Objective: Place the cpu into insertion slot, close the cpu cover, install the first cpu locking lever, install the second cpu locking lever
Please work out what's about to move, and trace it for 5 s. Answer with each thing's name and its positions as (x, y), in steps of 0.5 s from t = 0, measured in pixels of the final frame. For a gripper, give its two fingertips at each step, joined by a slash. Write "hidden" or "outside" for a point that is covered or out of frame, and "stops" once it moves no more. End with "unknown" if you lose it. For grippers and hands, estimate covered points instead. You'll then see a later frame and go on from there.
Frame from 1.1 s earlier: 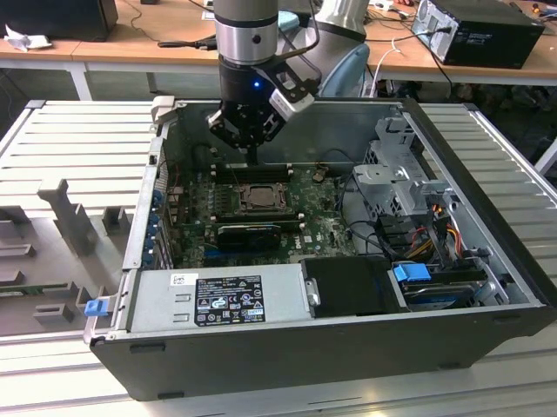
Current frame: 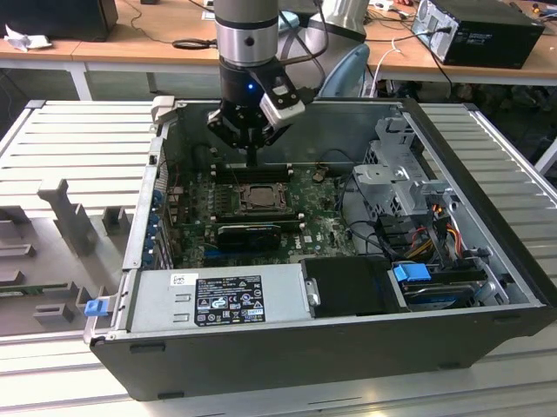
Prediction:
gripper: (252, 166)/(252, 166) (253, 166)/(252, 166) (252, 167)/(252, 167) (233, 169)/(233, 169) (227, 169)/(226, 169) (225, 170)/(225, 170) (220, 172)/(219, 172) (219, 170)/(219, 170) (219, 166)/(219, 166) stops

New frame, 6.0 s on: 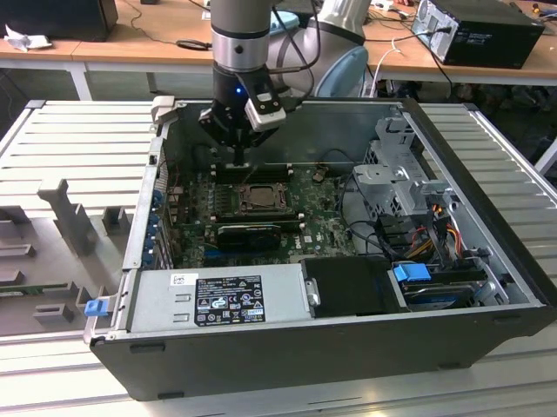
gripper: (239, 164)/(239, 164) (244, 164)/(244, 164) (247, 164)/(246, 164) (252, 164)/(252, 164) (256, 164)/(256, 164) (258, 163)/(258, 163) (259, 167)/(259, 167) (258, 169)/(258, 169) (259, 170)/(258, 170) stops

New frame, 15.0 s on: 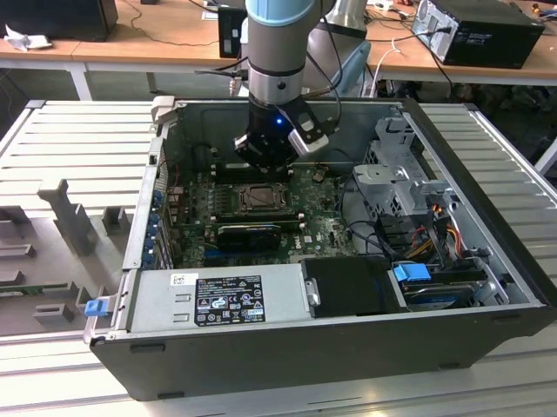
gripper: (270, 181)/(270, 181) (270, 181)/(270, 181) (271, 178)/(270, 178) (271, 174)/(271, 174) (272, 177)/(271, 178) (272, 179)/(271, 179) (272, 173)/(272, 173) (273, 176)/(272, 176) (273, 180)/(273, 180) (273, 188)/(273, 188) (271, 194)/(271, 194)

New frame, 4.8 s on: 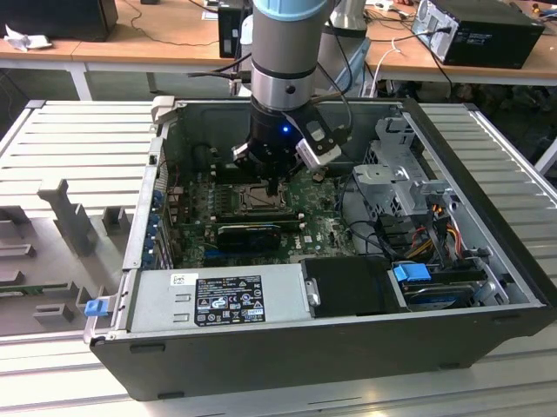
gripper: (271, 193)/(271, 193) (271, 195)/(271, 195) (271, 196)/(270, 196) (270, 196)/(270, 196) (270, 196)/(270, 196) (268, 196)/(267, 196) (267, 200)/(267, 200) (253, 204)/(253, 204) (251, 210)/(250, 210) (244, 209)/(244, 209) (241, 208)/(240, 208)

